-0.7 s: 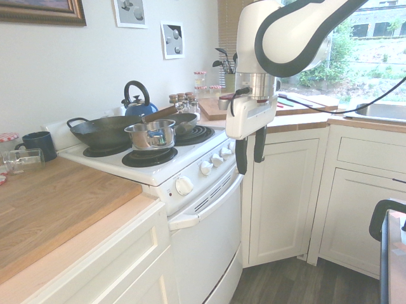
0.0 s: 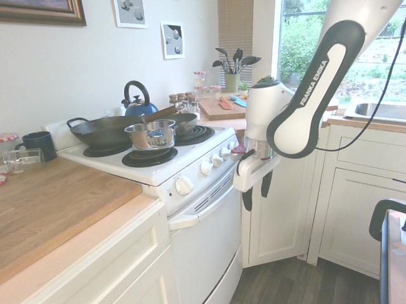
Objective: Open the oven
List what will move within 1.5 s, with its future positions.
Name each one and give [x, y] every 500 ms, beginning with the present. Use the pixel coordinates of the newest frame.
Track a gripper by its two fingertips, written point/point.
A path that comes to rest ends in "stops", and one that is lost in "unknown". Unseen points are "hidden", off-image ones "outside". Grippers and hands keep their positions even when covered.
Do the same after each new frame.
white oven door: [208, 237] [208, 237] [215, 240] [223, 244]
robot gripper: [249, 211]/[264, 197] [219, 205]/[234, 192] [229, 212]/[242, 200] [249, 223]/[259, 210]

